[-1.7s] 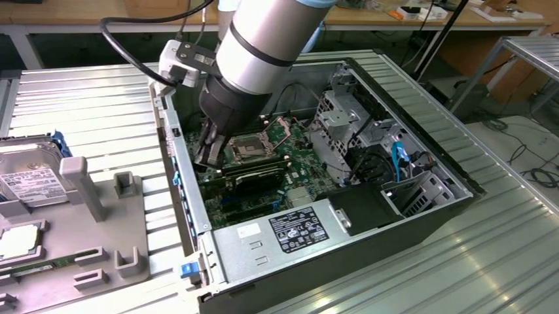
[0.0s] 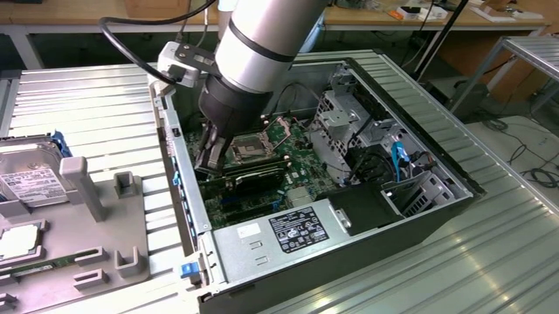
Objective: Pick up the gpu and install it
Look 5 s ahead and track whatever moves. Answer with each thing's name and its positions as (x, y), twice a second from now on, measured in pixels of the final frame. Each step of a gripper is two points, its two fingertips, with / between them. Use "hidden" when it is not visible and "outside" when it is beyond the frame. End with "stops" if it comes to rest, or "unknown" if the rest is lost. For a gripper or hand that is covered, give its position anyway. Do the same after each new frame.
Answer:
gripper: (196, 174)/(196, 174) (193, 175)/(193, 175) (193, 175)/(193, 175) (193, 173)/(193, 174) (193, 172)/(193, 172) (193, 173)/(193, 173) (192, 171)/(192, 172) (193, 168)/(193, 168) (205, 165)/(205, 165) (204, 165)/(204, 165) (194, 167)/(194, 167)

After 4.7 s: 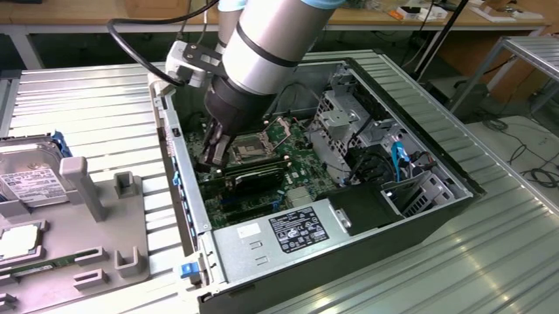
gripper: (200, 166)/(200, 166) (194, 167)/(194, 168) (196, 169)/(196, 170) (197, 171)/(196, 171) (200, 169)/(200, 170) (206, 166)/(206, 167) (198, 168)/(198, 168) (194, 172)/(194, 173) (194, 173)/(194, 174) stops

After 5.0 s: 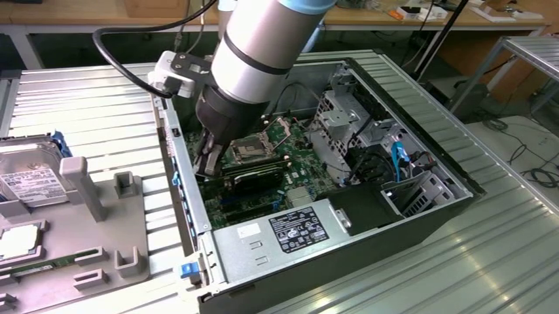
gripper: (195, 176)/(195, 177) (204, 176)/(204, 176) (213, 172)/(212, 172) (209, 172)/(209, 172) (219, 171)/(219, 171) (230, 170)/(230, 170) (241, 169)/(241, 169) (242, 170)/(242, 170) (242, 172)/(242, 172) (241, 175)/(241, 176) (241, 177)/(240, 177)

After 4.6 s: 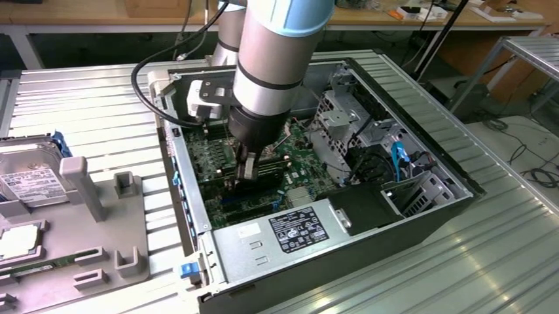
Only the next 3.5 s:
gripper: (241, 176)/(241, 176) (240, 177)/(240, 178) (240, 178)/(240, 179) (241, 174)/(241, 174) (242, 164)/(242, 164) (244, 158)/(244, 158) (246, 153)/(246, 153) (246, 153)/(246, 153)

